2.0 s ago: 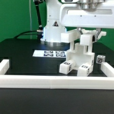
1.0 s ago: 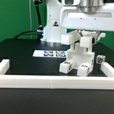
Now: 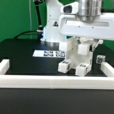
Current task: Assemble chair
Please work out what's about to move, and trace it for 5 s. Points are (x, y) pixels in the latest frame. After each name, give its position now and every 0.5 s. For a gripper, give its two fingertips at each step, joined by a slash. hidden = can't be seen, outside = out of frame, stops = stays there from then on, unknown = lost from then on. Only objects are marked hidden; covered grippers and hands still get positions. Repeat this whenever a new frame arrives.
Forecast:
white chair backrest: (80, 44) (79, 46) (79, 47) (79, 47) (78, 47) (78, 47) (78, 47) (78, 47) (78, 47) (78, 47) (77, 47)
white chair seat with legs: (77, 60) (76, 60) (76, 60) (76, 60) (75, 60) (75, 60) (75, 60) (75, 60) (75, 60) (75, 60) (74, 61)
gripper: (82, 48)/(91, 49) (82, 52)/(90, 53) (81, 52)/(89, 53) (76, 51)/(93, 53) (77, 42)/(96, 43) (86, 34)/(103, 35) (89, 34)/(106, 36) (98, 38)/(113, 40) (103, 42)/outside (106, 44)/outside (103, 47)/outside

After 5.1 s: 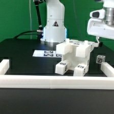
white chair backrest: (77, 47) (74, 47) (71, 48) (72, 48) (72, 48) stops
white chair seat with legs: (74, 61) (72, 62) (70, 62) (71, 62) (72, 62) (73, 62) stops
gripper: (102, 47)/outside (98, 47)/(113, 50) (93, 48)/(108, 51) (90, 48)/(105, 51) (87, 48)/(102, 51) (83, 48)/(99, 51) (87, 47)/(103, 50) (96, 50)/(111, 53) (96, 55)/(111, 58) (94, 57)/(109, 61) (98, 58)/(105, 60)

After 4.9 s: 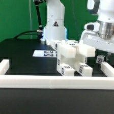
white cube nut with markers: (101, 59) (101, 59) (98, 46) (88, 40) (79, 34) (78, 33) (81, 33) (82, 34) (82, 36) stops
gripper: (97, 58)/(106, 61) (98, 58)/(105, 60) (95, 46)/(102, 48) (87, 35)/(94, 37) (72, 31)/(79, 31) (74, 32)/(82, 33) (78, 32)/(86, 33) (79, 32)/(87, 33) (78, 34)/(87, 35) (79, 35)/(87, 36) (79, 35)/(87, 36)

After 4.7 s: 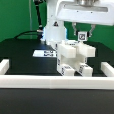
white cube nut with markers: (83, 36) (82, 36) (81, 36) (81, 38) (81, 39) (81, 39) (81, 39) (81, 39) (82, 39) (83, 40) (84, 40)
gripper: (79, 35)/(87, 36) (79, 35)/(87, 36) (78, 35)/(86, 36) (77, 37)/(85, 38) (77, 38)/(85, 39) (77, 38)/(85, 39) (77, 38)/(85, 39) (78, 38)/(85, 39) (79, 38)/(85, 40) (81, 38)/(85, 40) (83, 38)/(85, 40)

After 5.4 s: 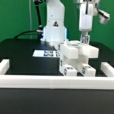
gripper: (85, 38)/(85, 40) (86, 38)/(85, 40) (85, 37)/(89, 41) (83, 37)/(93, 41) (80, 38)/(96, 41) (78, 38)/(96, 40) (78, 39)/(94, 40) (82, 39)/(90, 39) (83, 39)/(90, 40) (84, 39)/(90, 40) (85, 38)/(90, 40)

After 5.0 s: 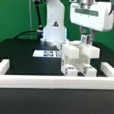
white chair backrest: (77, 48) (78, 48) (79, 48) (80, 48) (80, 48) (80, 48) (80, 48) (81, 48) (81, 48) (82, 48) (82, 48)
white chair seat with legs: (77, 63) (78, 63) (79, 63) (80, 62) (80, 62) (80, 62) (80, 62) (81, 63) stops
white cube nut with markers: (87, 40) (87, 40) (89, 40) (90, 40) (90, 40) (90, 40) (90, 40) (91, 40) (91, 40) (91, 40) (92, 40)
gripper: (85, 38)/(90, 40) (87, 38)/(89, 40) (89, 38)/(89, 40) (91, 38)/(90, 41) (89, 37)/(95, 42) (86, 37)/(99, 41) (83, 38)/(101, 41) (86, 39)/(97, 40) (87, 39)/(96, 40) (88, 39)/(96, 40) (89, 39)/(96, 41)

